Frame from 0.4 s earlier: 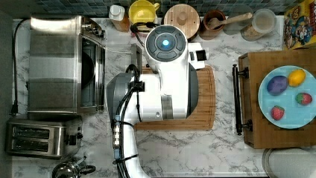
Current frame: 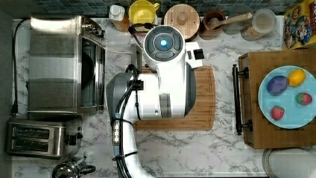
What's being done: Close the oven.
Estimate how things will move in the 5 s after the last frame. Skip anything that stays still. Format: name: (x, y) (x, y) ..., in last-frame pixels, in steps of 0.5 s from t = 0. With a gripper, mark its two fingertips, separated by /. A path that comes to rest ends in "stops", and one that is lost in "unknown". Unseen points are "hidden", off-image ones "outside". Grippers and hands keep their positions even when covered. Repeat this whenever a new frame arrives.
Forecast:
gripper: (171, 73)/(167, 71) (162, 72)/(158, 71) (166, 80)/(162, 79) (167, 81)/(163, 80) (149, 84)/(146, 83) (143, 82)/(141, 81) (142, 79)/(139, 78) (141, 79)/(138, 78) (140, 80)/(137, 80) (137, 78)/(133, 78) (135, 77)/(131, 77)

